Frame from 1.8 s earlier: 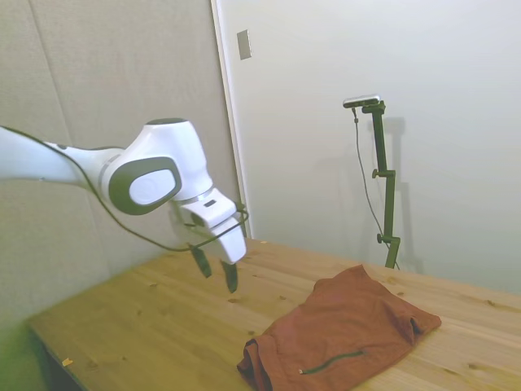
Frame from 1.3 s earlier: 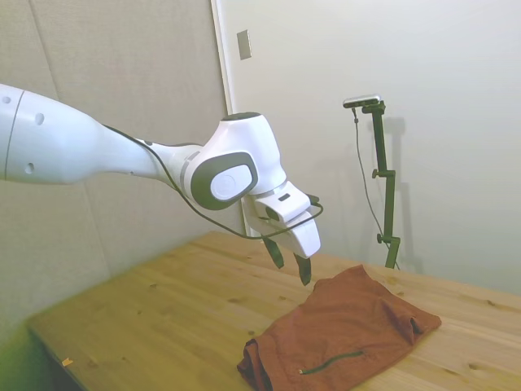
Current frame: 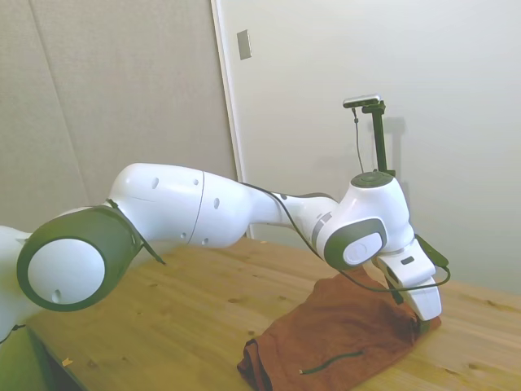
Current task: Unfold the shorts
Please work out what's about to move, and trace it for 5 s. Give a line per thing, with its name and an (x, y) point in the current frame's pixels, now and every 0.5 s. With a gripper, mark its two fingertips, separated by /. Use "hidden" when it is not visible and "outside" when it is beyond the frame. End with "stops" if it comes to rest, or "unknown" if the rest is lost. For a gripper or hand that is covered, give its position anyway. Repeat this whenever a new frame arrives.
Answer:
robot gripper: (401, 304)/(422, 332) (397, 310)/(412, 338) (404, 323)/(409, 330) (400, 305)/(404, 308) (343, 258)/(347, 260) (293, 246)/(297, 247) (244, 242)/(248, 242) (243, 240)/(249, 239) (249, 237)/(265, 238) (262, 255)/(290, 260) (281, 280)/(317, 288)

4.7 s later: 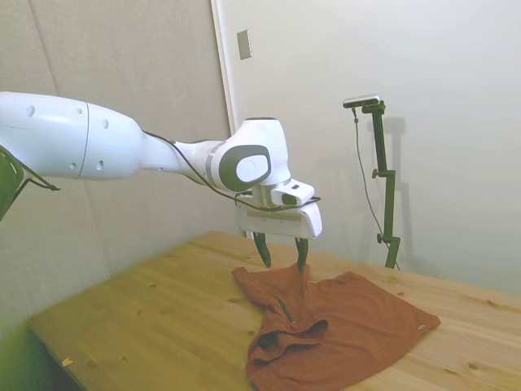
rust-brown shorts: (332, 327) (332, 327) (332, 327) (332, 327) (332, 327) (332, 327) (331, 327) (321, 328) (302, 330) (289, 334) (276, 337)
robot gripper: (269, 267)/(300, 274) (290, 289)/(328, 298) (297, 308)/(336, 320) (300, 320)/(335, 331) (300, 325)/(327, 333) (303, 325)/(318, 328) (291, 312)/(300, 314) (241, 306)/(250, 304) (190, 323)/(199, 317) (169, 334)/(184, 328) (149, 344)/(169, 339)

